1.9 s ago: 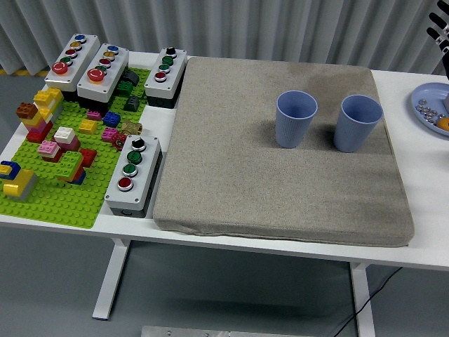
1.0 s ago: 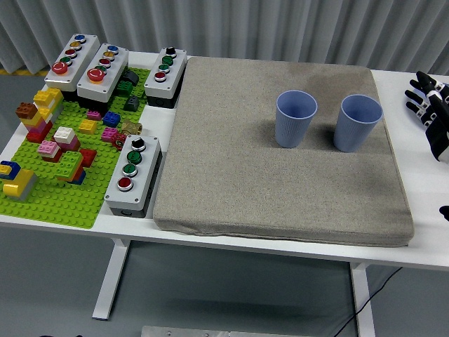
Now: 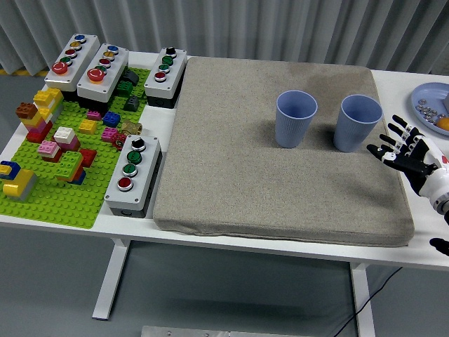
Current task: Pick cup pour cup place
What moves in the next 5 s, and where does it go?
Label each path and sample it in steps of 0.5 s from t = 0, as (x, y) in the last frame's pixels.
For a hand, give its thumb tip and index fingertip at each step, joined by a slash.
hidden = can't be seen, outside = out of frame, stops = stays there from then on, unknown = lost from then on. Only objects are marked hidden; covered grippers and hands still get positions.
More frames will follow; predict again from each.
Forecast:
right robot hand: (369, 147)/(394, 117) (373, 145)/(399, 117) (367, 152)/(393, 125) (363, 151)/(387, 125) (360, 147)/(384, 121) (357, 144)/(381, 118) (358, 142)/(381, 116) (360, 141)/(383, 114) (361, 139)/(383, 113) (358, 138)/(381, 112) (358, 136)/(380, 111)
left robot hand: outside (84, 336)/(55, 336) (86, 336)/(56, 336) (88, 336)/(58, 336) (88, 335)/(59, 336) (89, 334)/(60, 334) (90, 332)/(61, 333) (90, 331)/(61, 332) stops

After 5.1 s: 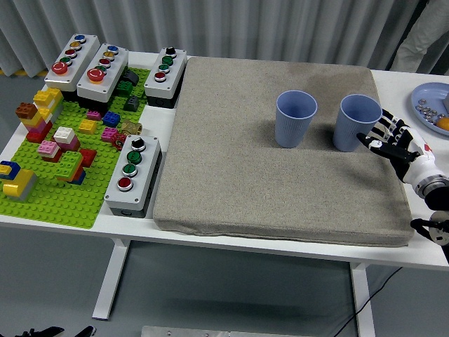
right robot hand: (358, 136)/(380, 111) (356, 134)/(378, 112) (354, 133)/(376, 112) (352, 132)/(374, 113) (351, 131)/(372, 114) (349, 132)/(369, 115) (349, 131)/(368, 115) (346, 132)/(366, 116) stops

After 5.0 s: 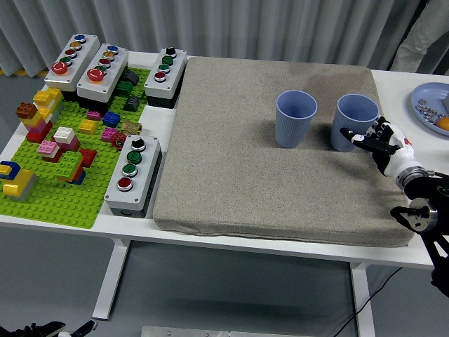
blue plastic cup: (354, 121) (351, 123) (354, 117) (356, 106) (350, 95) (341, 88) (332, 84) (329, 81) stops
right robot hand: (342, 131)/(363, 116) (340, 132)/(361, 117) (343, 127)/(365, 109) (345, 119)/(369, 95) (339, 112)/(363, 81) (332, 109)/(352, 71) (325, 108)/(339, 65) (323, 105)/(332, 60) stops

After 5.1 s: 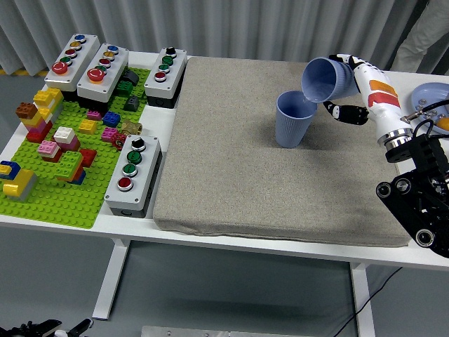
blue plastic cup: (330, 79) (324, 81) (326, 79) (325, 77) (323, 77) (321, 79) (319, 80) (318, 81) (317, 81) (315, 82) (312, 84)
right robot hand: (326, 104)/(330, 57) (321, 105)/(323, 58) (323, 103)/(325, 56) (323, 101)/(324, 54) (322, 101)/(321, 54) (320, 102)/(318, 55) (320, 102)/(315, 56) (320, 102)/(313, 56) (321, 101)/(312, 56) (321, 102)/(309, 57) (321, 103)/(305, 60)

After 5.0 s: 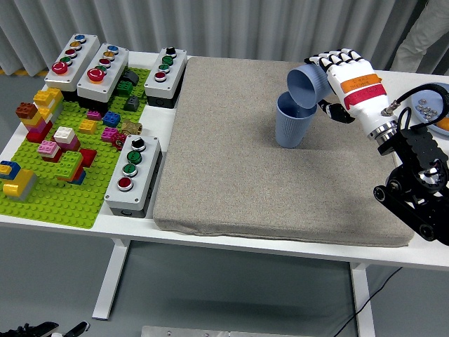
blue plastic cup: (312, 84) (319, 75) (330, 80) (347, 93) (353, 105) (353, 114) (350, 121) (347, 122) stops
right robot hand: (321, 103)/(305, 60) (323, 95)/(314, 51) (325, 102)/(338, 60) (337, 107)/(362, 77) (341, 117)/(367, 92) (340, 124)/(365, 103) (337, 131)/(362, 111) (334, 132)/(359, 112) (335, 136)/(362, 114) (337, 139)/(366, 112) (353, 147)/(383, 114)

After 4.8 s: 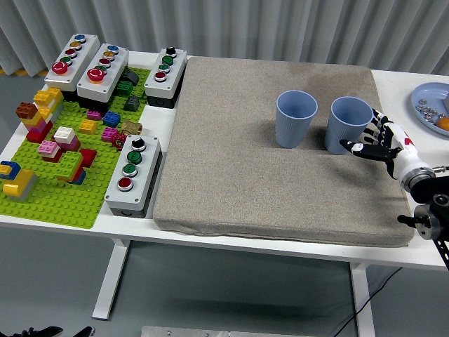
right robot hand: (342, 142)/(371, 110) (371, 154)/(400, 119) (380, 117)/(417, 80) (422, 30)/(445, 27) (448, 32)/(446, 1) (448, 39)/(443, 9) (448, 34)/(441, 13) (448, 38)/(442, 10) (445, 36)/(443, 4) (446, 36)/(444, 4) (448, 34)/(446, 2)
left robot hand: (91, 328)/(62, 329) (88, 329)/(59, 331) (85, 333)/(56, 333) (79, 335)/(50, 336) (81, 331)/(53, 333) stops

